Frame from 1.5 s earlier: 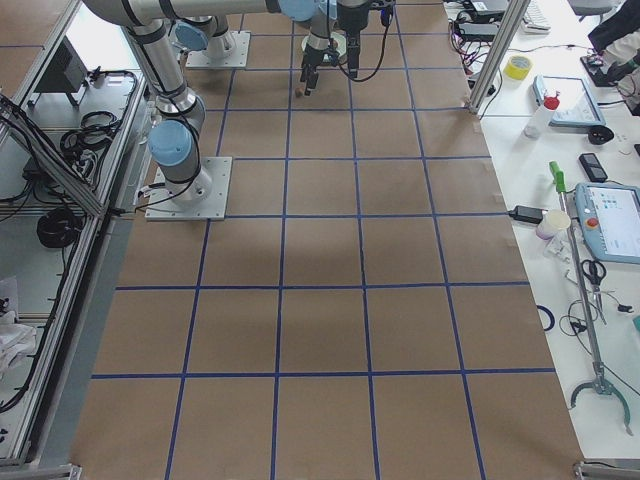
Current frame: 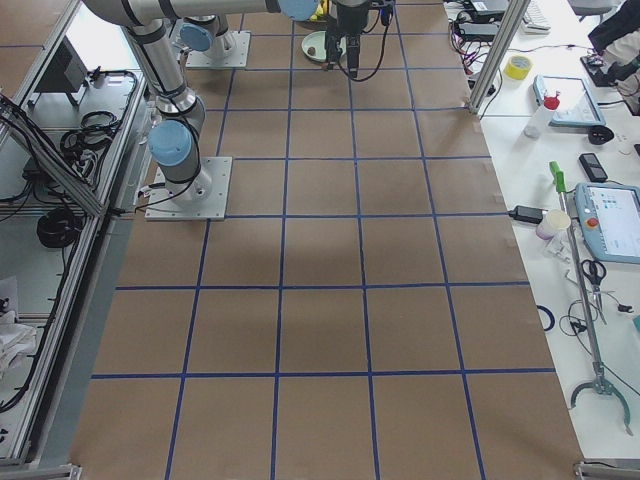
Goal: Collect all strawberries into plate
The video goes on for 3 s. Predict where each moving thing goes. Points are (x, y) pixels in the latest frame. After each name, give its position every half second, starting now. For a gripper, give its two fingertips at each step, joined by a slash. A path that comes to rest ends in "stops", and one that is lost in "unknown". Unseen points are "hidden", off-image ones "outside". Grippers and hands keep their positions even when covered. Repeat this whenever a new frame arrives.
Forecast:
small dark red strawberry: (326, 67) (327, 59) (329, 52) (327, 46) (317, 45) stops
robot's left gripper: (326, 63)/(329, 68) (334, 41)/(336, 45) (331, 38)/(332, 42) (333, 27)/(337, 39) (342, 2)/(346, 14) outside outside

